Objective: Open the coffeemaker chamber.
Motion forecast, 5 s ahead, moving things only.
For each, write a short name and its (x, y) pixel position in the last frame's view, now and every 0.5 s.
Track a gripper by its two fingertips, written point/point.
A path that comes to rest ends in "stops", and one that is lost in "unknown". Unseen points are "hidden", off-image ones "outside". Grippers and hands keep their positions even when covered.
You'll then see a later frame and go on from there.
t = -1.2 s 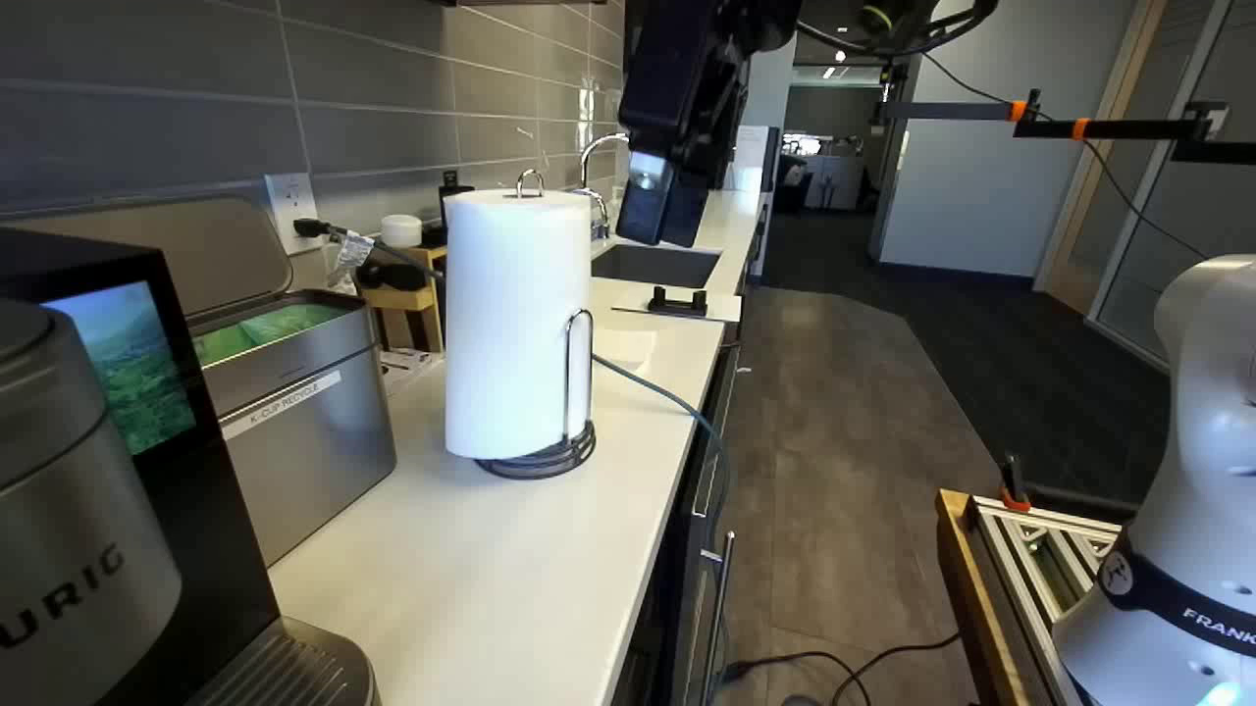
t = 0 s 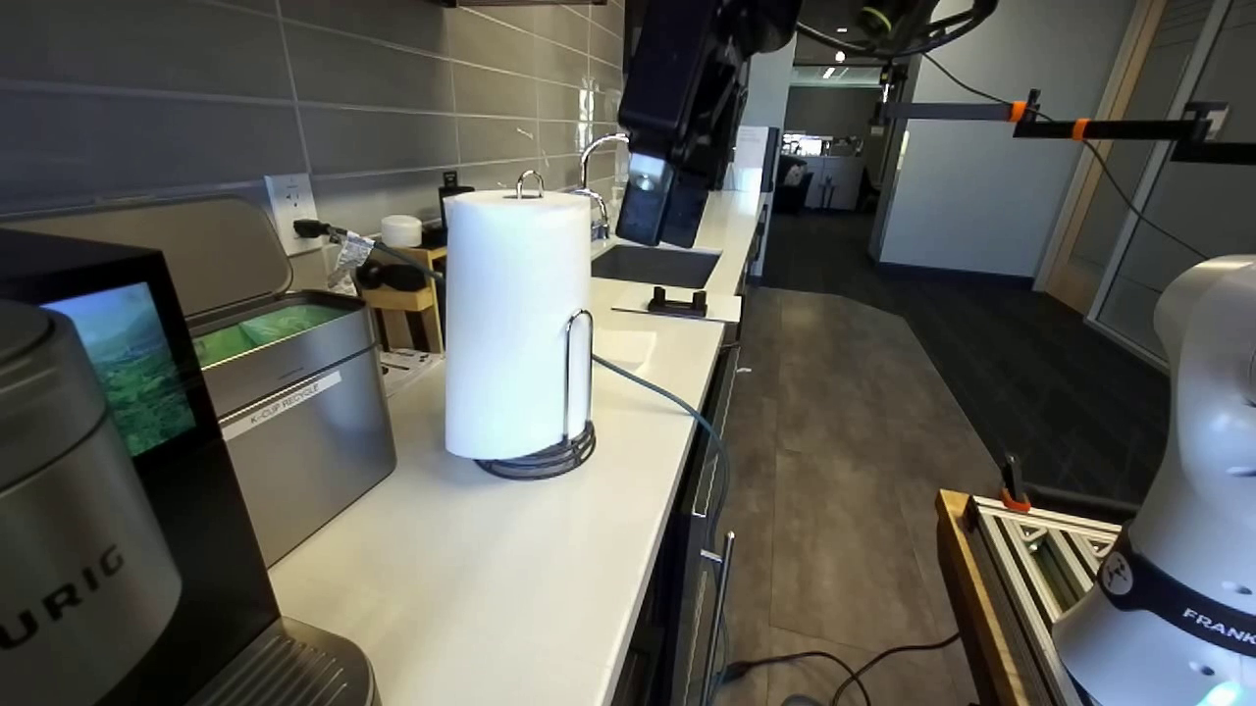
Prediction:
gripper: (673, 244)/(638, 245) (672, 235)/(659, 244) (702, 170)/(763, 195) (606, 106)/(674, 159) (595, 189)/(737, 291) (541, 131)/(686, 251) (318, 156)/(532, 461) (131, 197)/(395, 513) (15, 43)/(269, 362) outside/(245, 321) (1, 4)/(199, 347)

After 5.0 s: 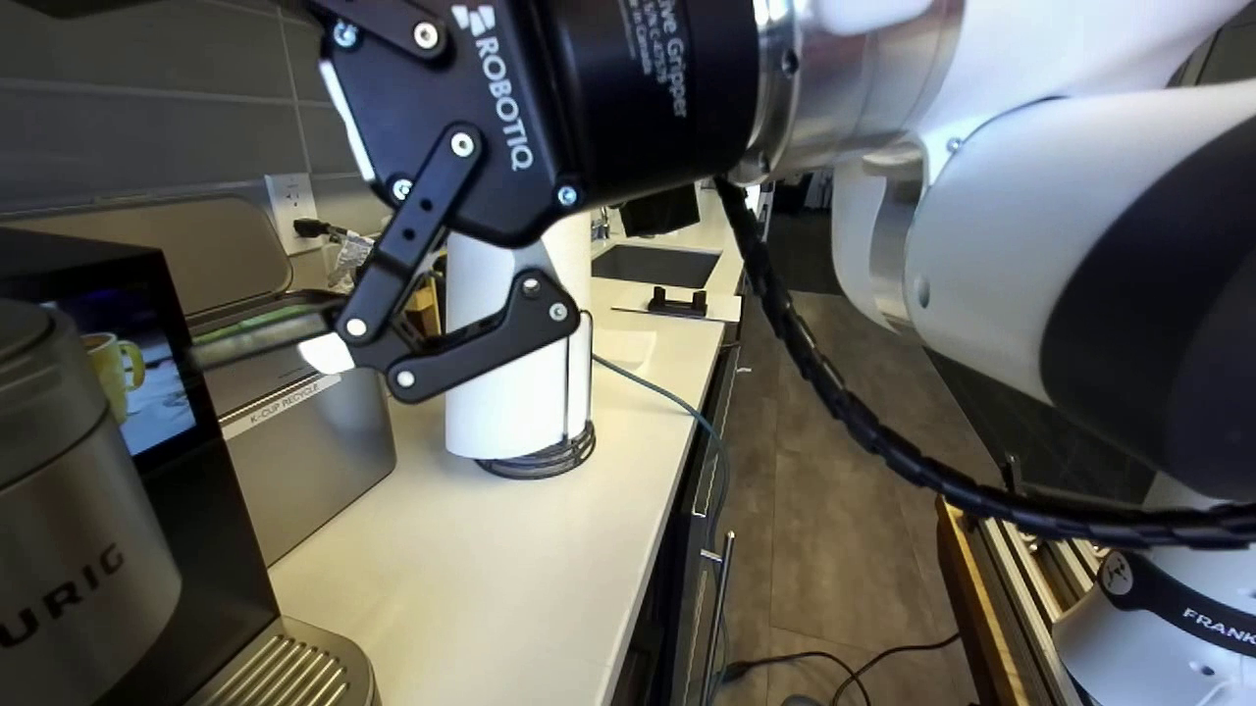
coffeemaker lid: (39, 380) (39, 380) (39, 380) (39, 380) (39, 380) (39, 380) (38, 377) (35, 367) (18, 298) hidden hidden
gripper: (1, 4)/(199, 347) outside/(151, 439) outside/(122, 540) outside/(123, 534) outside/(104, 472) outside/(7, 471) outside outside outside outside outside

